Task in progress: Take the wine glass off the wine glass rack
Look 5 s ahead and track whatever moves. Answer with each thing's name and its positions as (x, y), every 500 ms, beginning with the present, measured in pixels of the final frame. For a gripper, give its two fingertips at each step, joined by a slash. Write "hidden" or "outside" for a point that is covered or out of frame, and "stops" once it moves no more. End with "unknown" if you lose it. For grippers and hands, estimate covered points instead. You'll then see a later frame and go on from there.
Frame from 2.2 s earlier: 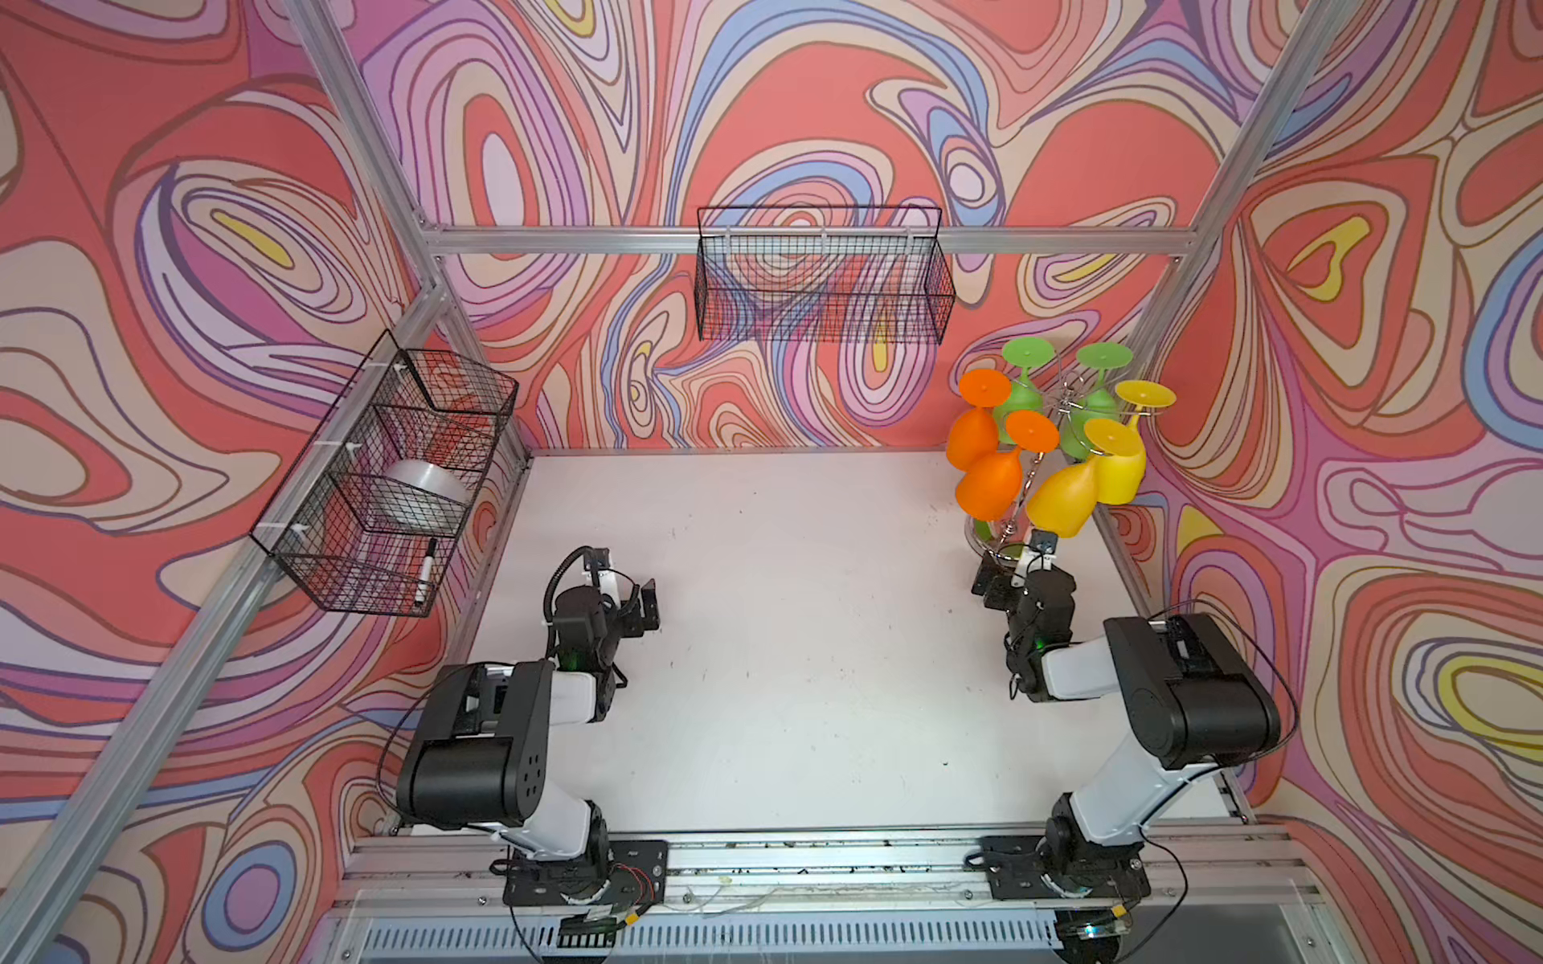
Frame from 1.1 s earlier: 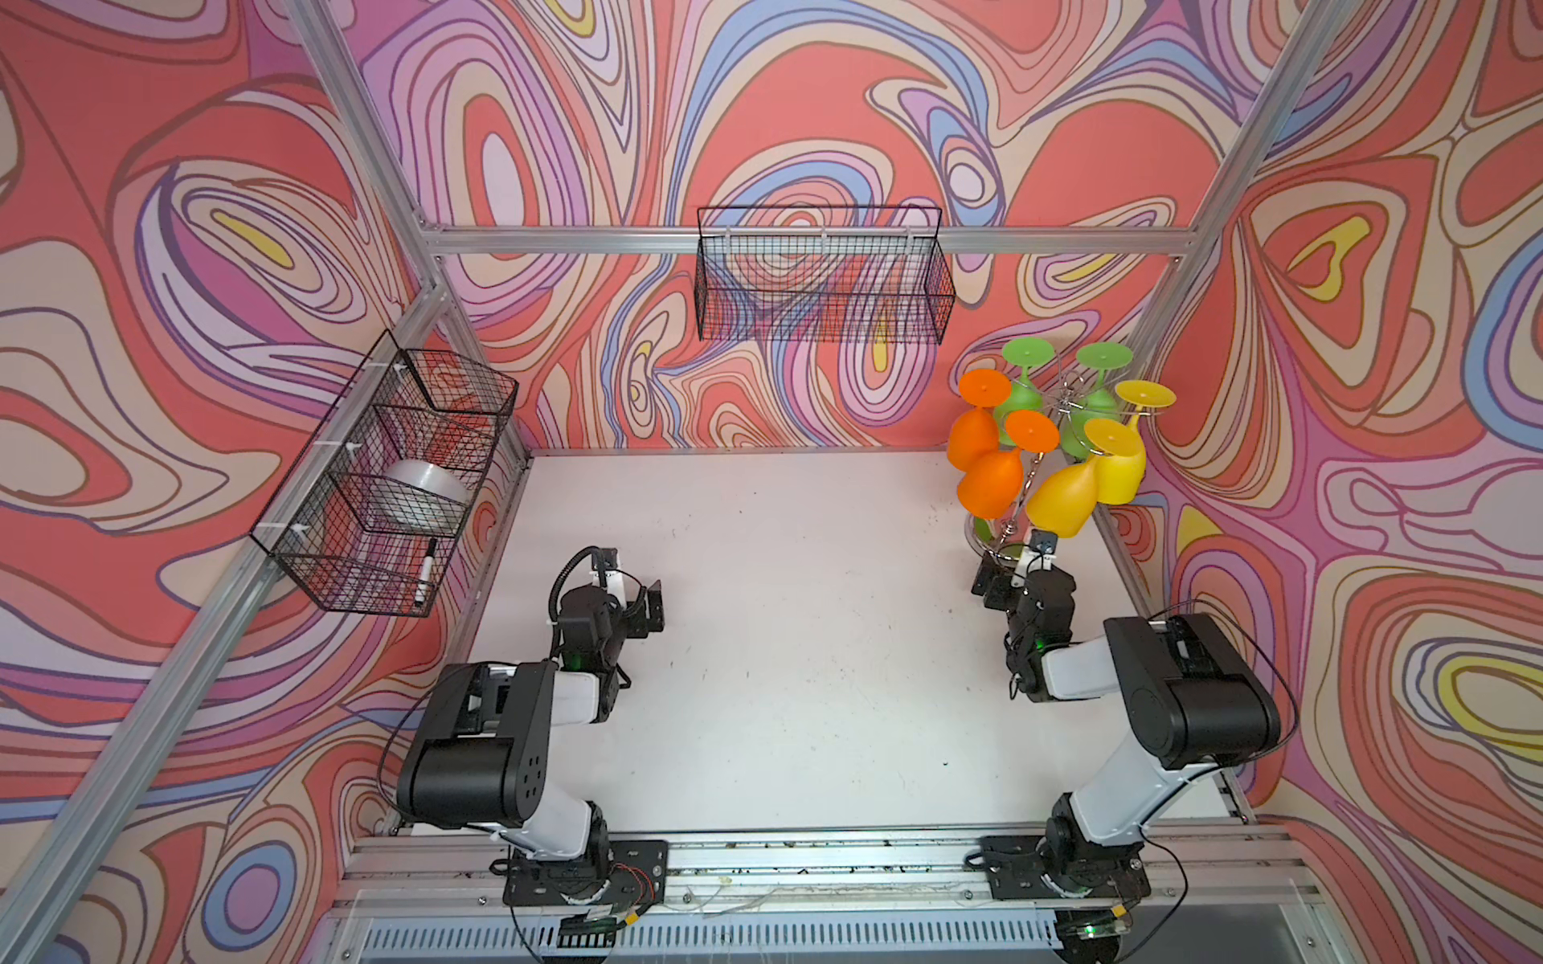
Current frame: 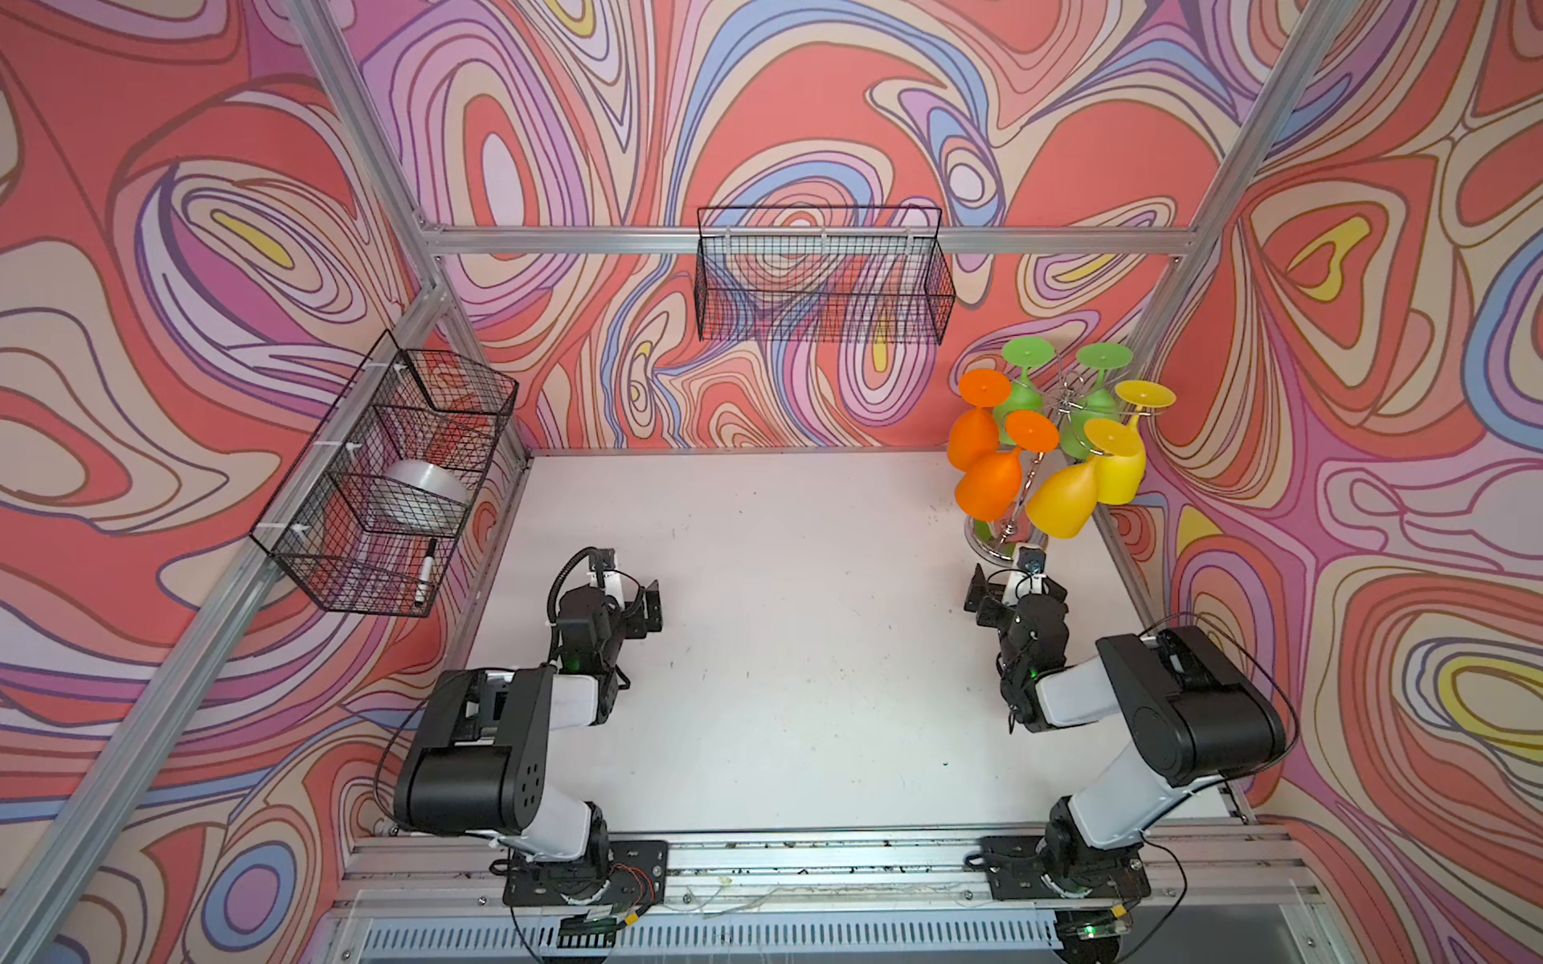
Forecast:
robot's left gripper: (598, 584)/(655, 584) (610, 548)/(672, 552) (673, 518)/(732, 539) (724, 532)/(778, 568) (753, 549)/(803, 595) (762, 554)/(808, 602) (767, 557)/(812, 607) stops
robot's right gripper: (977, 567)/(1033, 573) (957, 544)/(1016, 549) (864, 512)/(927, 504) (946, 402)/(1010, 418) (1084, 377)/(1124, 420) (1134, 415)/(1138, 456) (1128, 435)/(1125, 468) (1136, 435)/(1132, 453) (1135, 434)/(1133, 441) stops

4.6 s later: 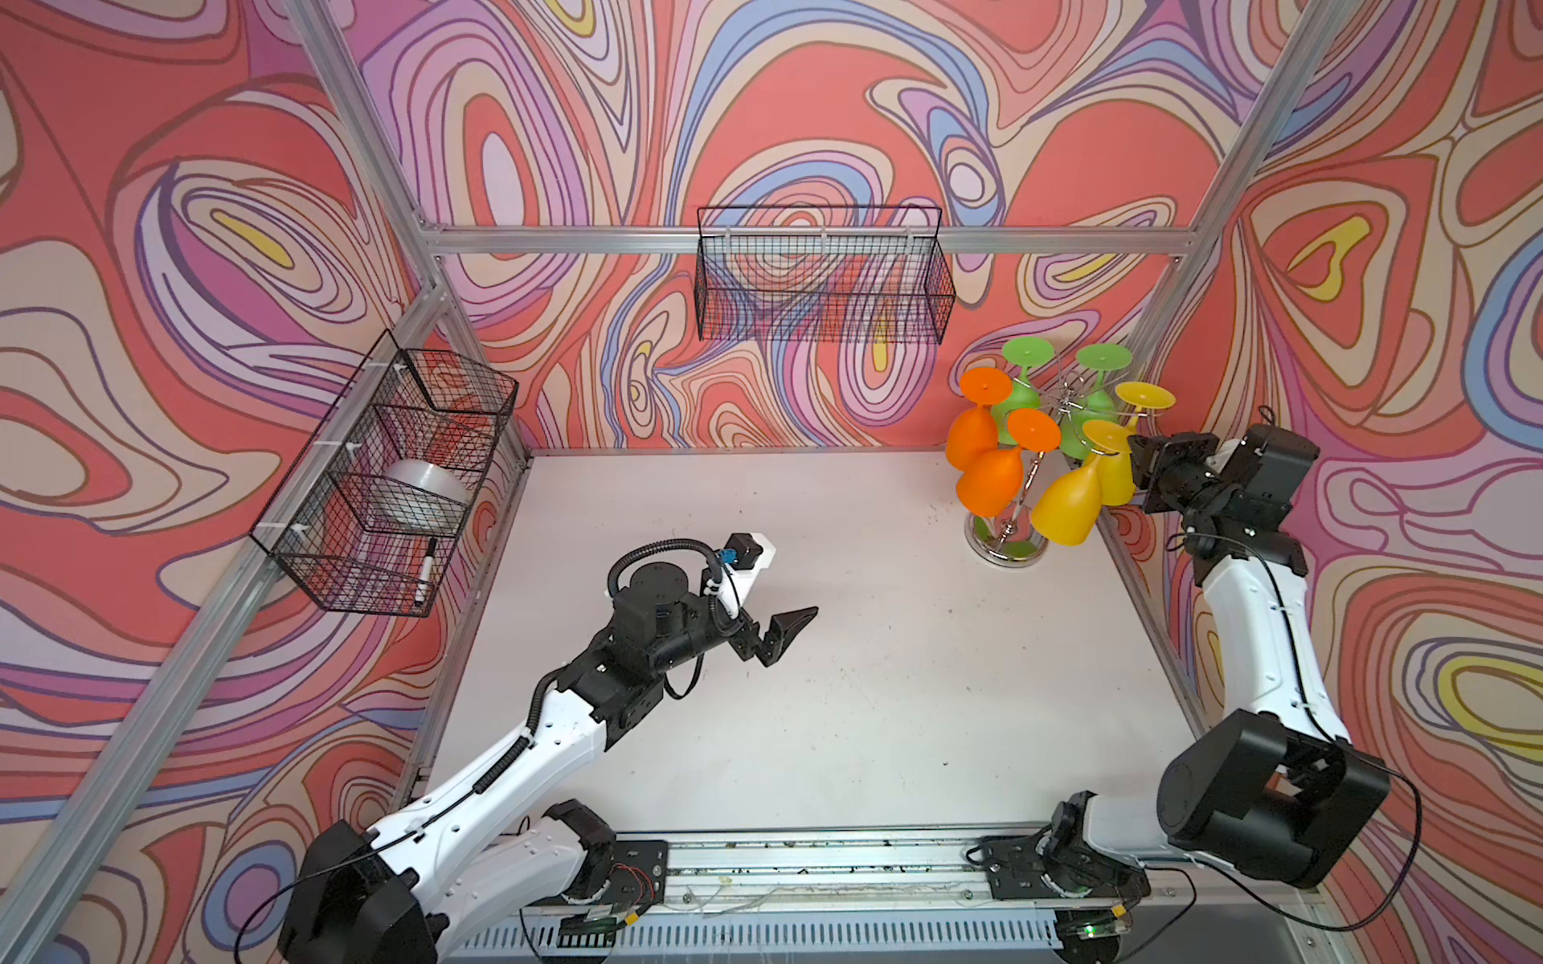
yellow wine glass: (1078, 487) (1085, 483) (1093, 480) (1086, 483) (1074, 483) (1067, 481) (1076, 473) (1084, 466) (1100, 460) (1118, 464) (1118, 488)
robot's right gripper: (1133, 438)/(1133, 438) (1139, 436)/(1139, 436) (1152, 431)/(1152, 431) (1144, 435)/(1144, 435) (1102, 435)/(1102, 435) (1118, 426)/(1118, 426) (1132, 416)/(1132, 416) (1130, 415)/(1130, 415) (1149, 412)/(1149, 412) (1172, 412)/(1172, 412) (1169, 436)/(1169, 436)

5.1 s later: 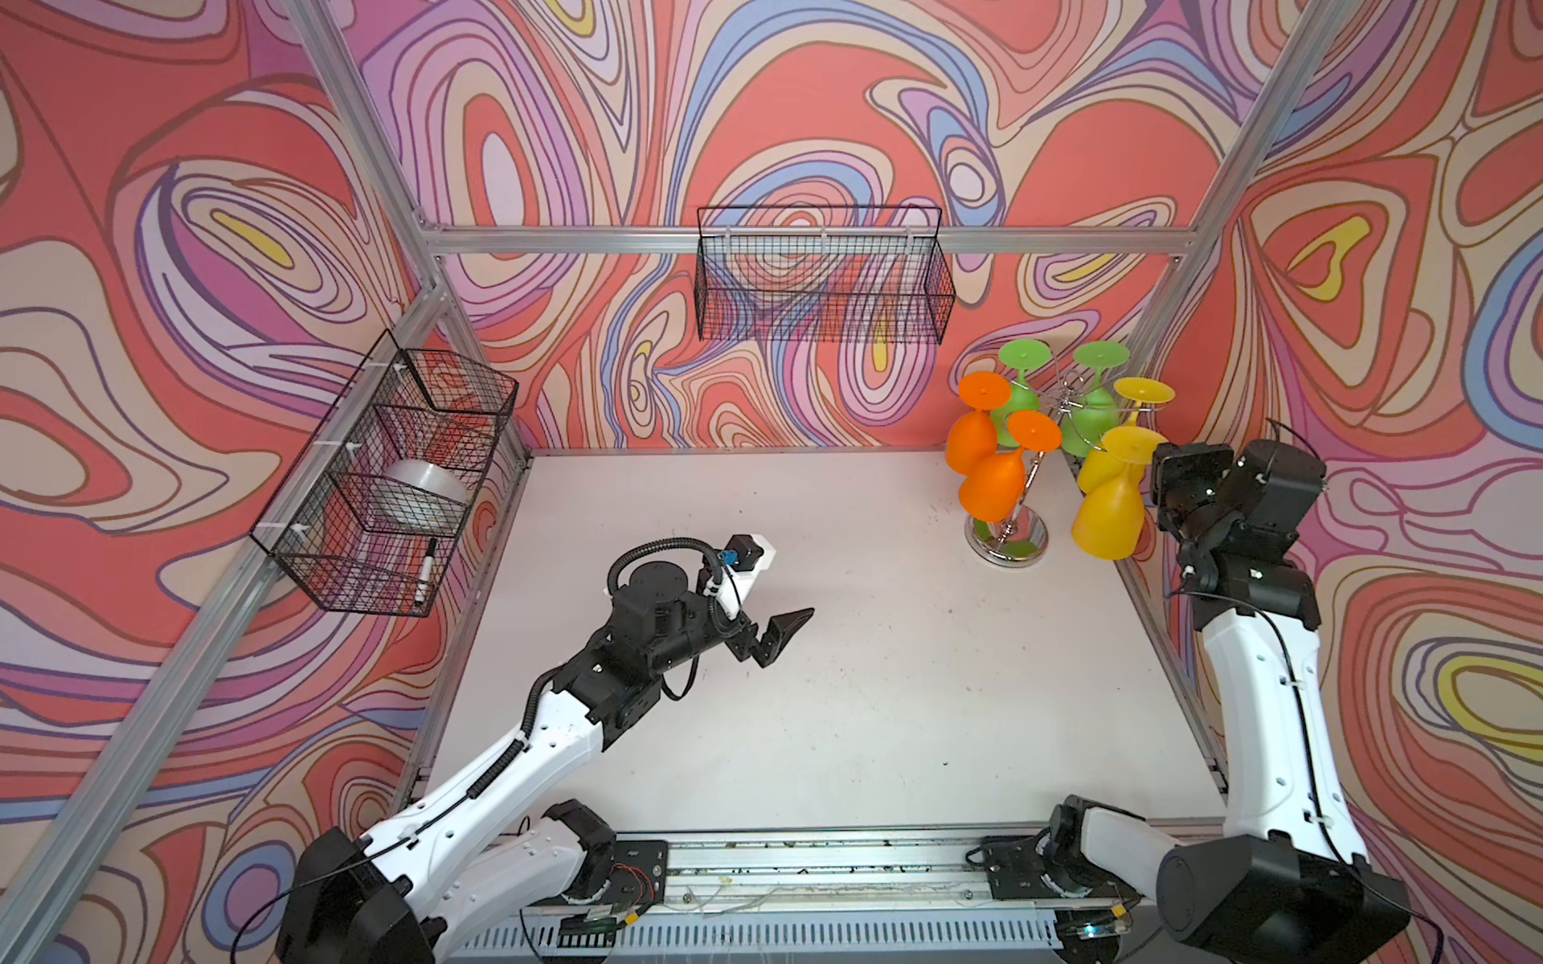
yellow wine glass: (1116, 496) (1116, 525) (1061, 572) (946, 598) (848, 582) (812, 550) (809, 520) (798, 513) (790, 508) (776, 503) (767, 509)
robot's left gripper: (766, 560)/(810, 611) (762, 555)/(809, 606) (752, 552)/(801, 600) (724, 539)/(778, 576) (698, 524)/(759, 546) (689, 507)/(749, 508) (686, 537)/(733, 513) (710, 557)/(731, 529) (715, 561)/(730, 529) (723, 579)/(733, 549) (727, 572)/(733, 551)
robot's right gripper: (1164, 446)/(1164, 446) (1160, 473)/(1160, 473) (1095, 521)/(1095, 521) (993, 546)/(993, 546) (823, 547)/(823, 547) (792, 543)/(792, 543) (778, 542)/(778, 542) (761, 555)/(761, 555) (751, 561)/(751, 561) (737, 563)/(737, 563) (730, 568)/(730, 568)

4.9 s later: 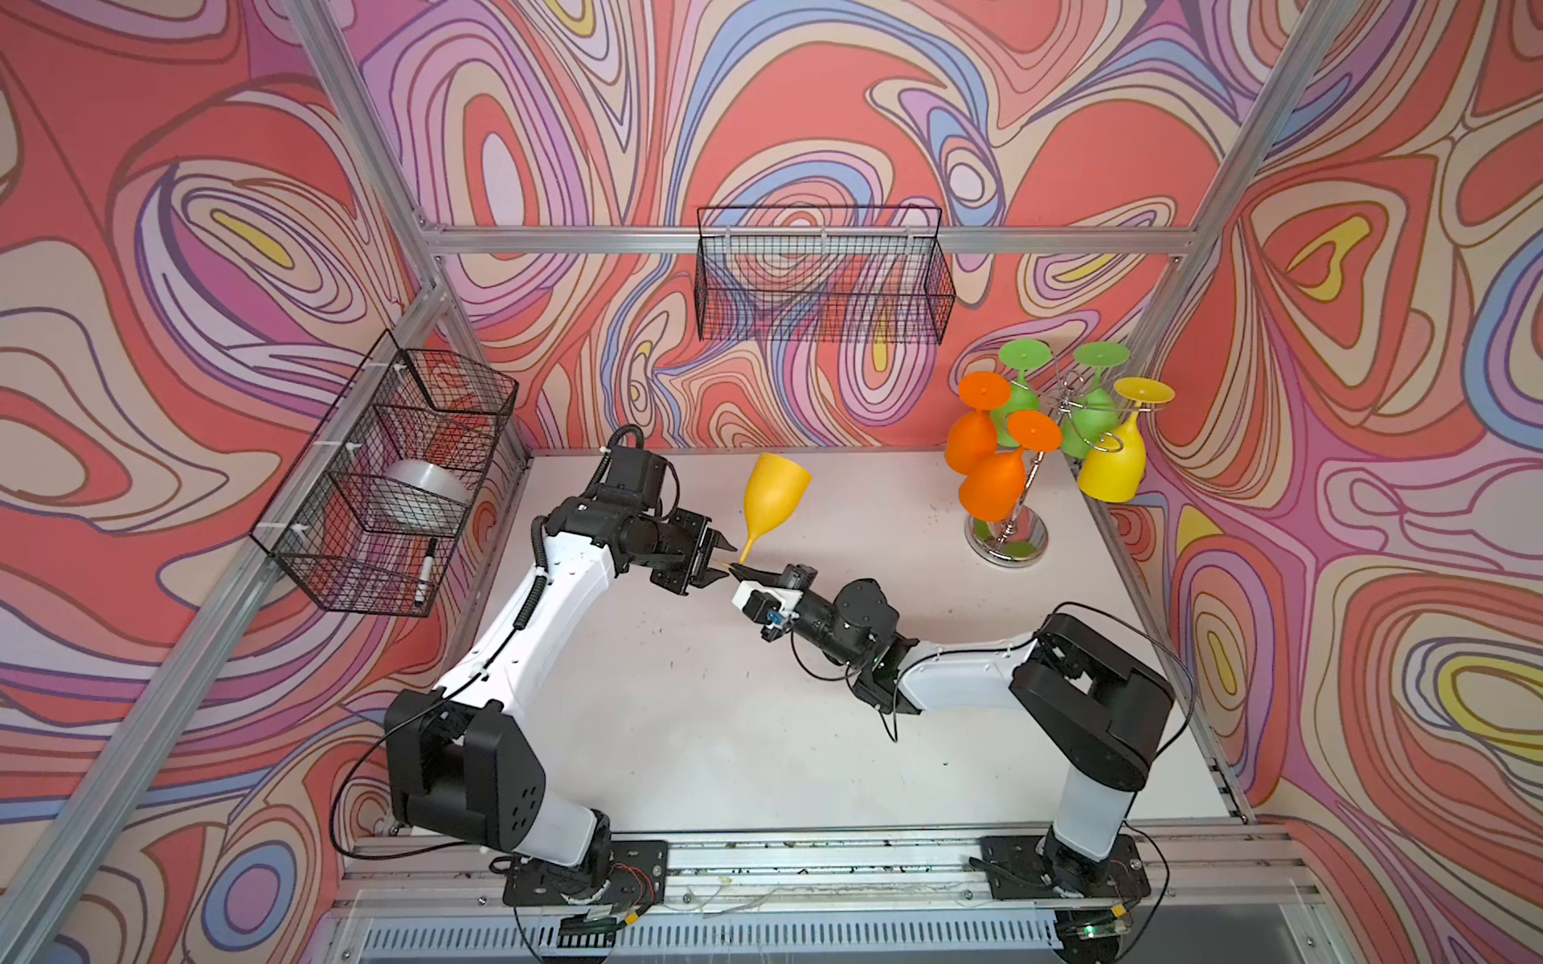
robot's left gripper: (727, 573)/(733, 551) (729, 567)/(730, 564) (715, 573)/(716, 571) (707, 577)/(708, 576) (719, 550)/(719, 548) (728, 537)/(728, 536) (728, 528)/(728, 527) (731, 530)/(731, 529) (744, 537)/(744, 536) stops
robot's right gripper: (731, 569)/(731, 569) (730, 568)/(730, 568) (725, 579)/(739, 555) (740, 581)/(760, 553) (762, 557)/(787, 537) (772, 525)/(798, 509) (775, 495)/(800, 480) (763, 479)/(784, 463) (754, 493)/(770, 480) (760, 495)/(775, 484) (766, 497)/(775, 490)

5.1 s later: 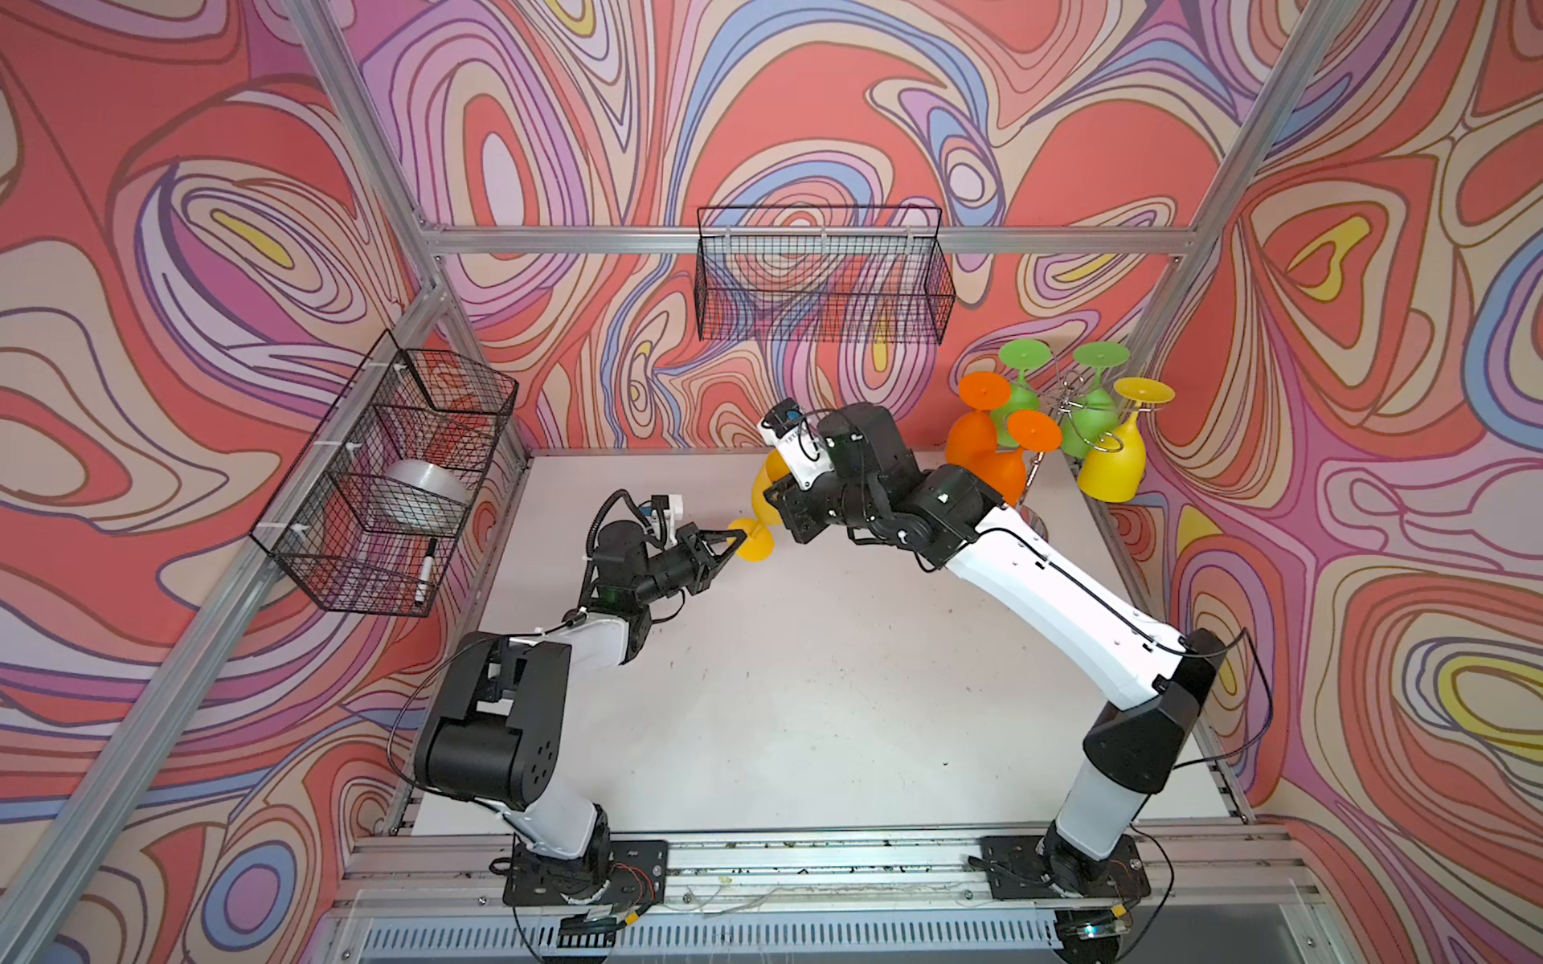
yellow wine glass: (771, 496) (771, 496) (786, 489) (839, 471) (861, 477) (868, 468) (863, 465) (860, 466) (856, 468) hidden (856, 468)
robot's left gripper: (744, 538)/(745, 537) (744, 539)/(745, 538) (742, 542)/(746, 530) (737, 538)/(744, 517) (736, 536)/(745, 514) stops
robot's right gripper: (766, 495)/(774, 490) (766, 497)/(766, 497) (775, 499)/(775, 499) (827, 477)/(827, 477) (844, 478)/(844, 478) (850, 471)/(850, 471) (846, 465)/(849, 463) (835, 461)/(854, 451) (817, 455)/(850, 437) (828, 475)/(866, 455) (888, 422)/(934, 413)

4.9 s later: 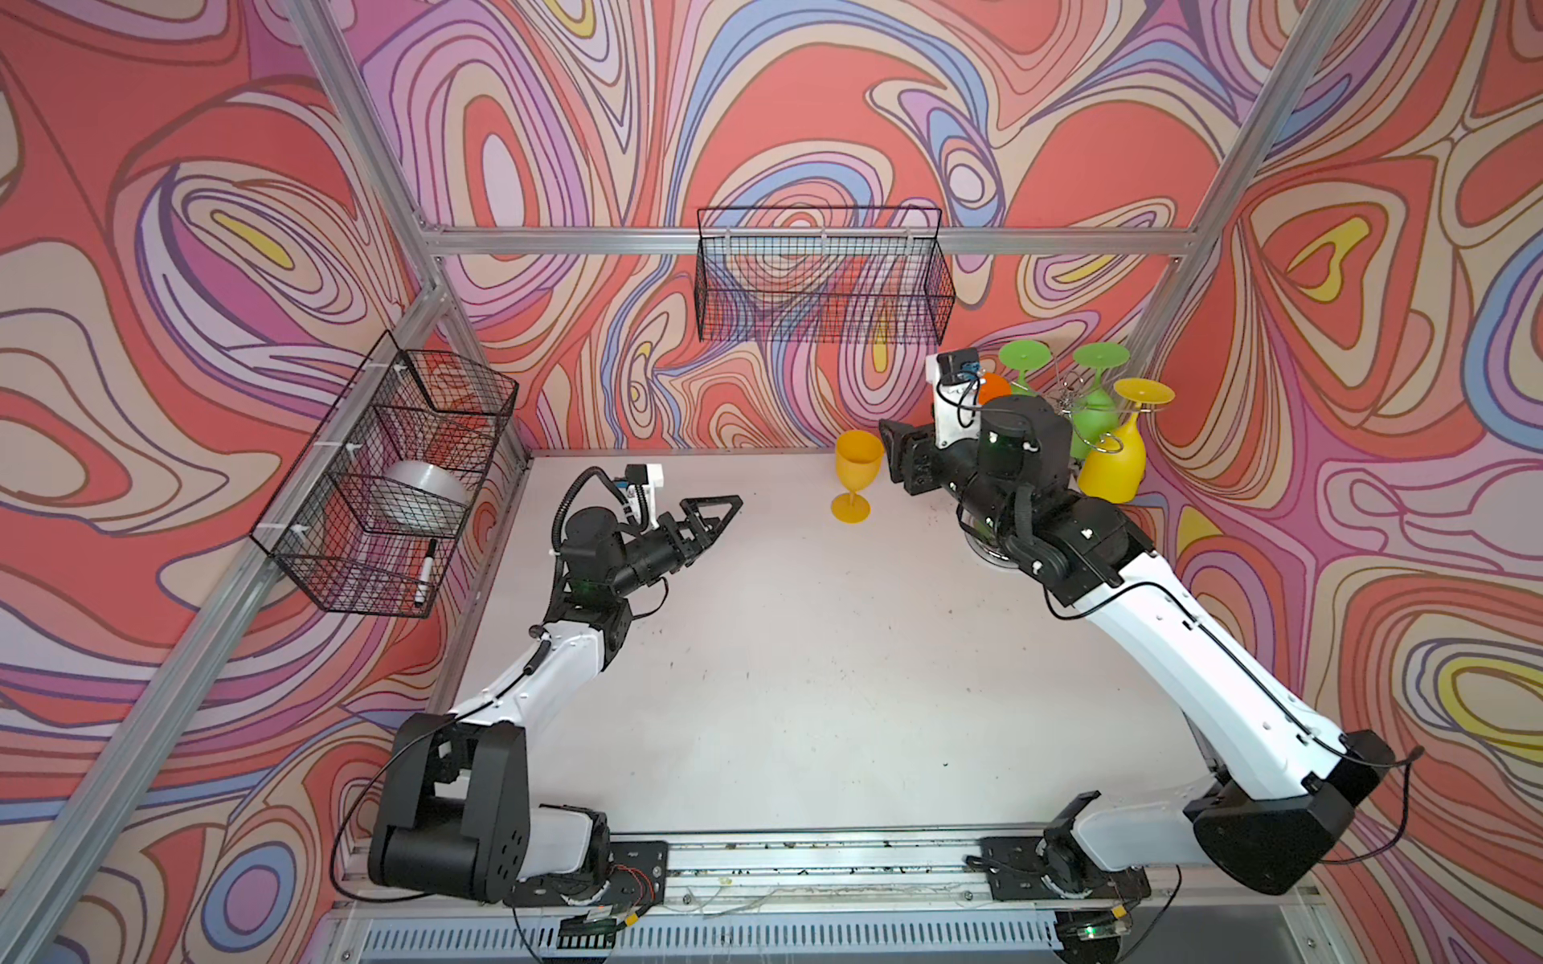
robot's left gripper: (722, 521)/(740, 503) (768, 509)/(822, 532) (825, 529)/(877, 581) (825, 553)/(871, 609) (821, 550)/(868, 607) stops
robot's right gripper: (882, 423)/(929, 411) (943, 426)/(988, 432) (952, 476)/(982, 493) (1013, 441)/(1024, 465) (1038, 443)/(1038, 464) (1032, 441)/(1029, 459) (1034, 433)/(1030, 449) (1043, 431)/(1041, 436) stops

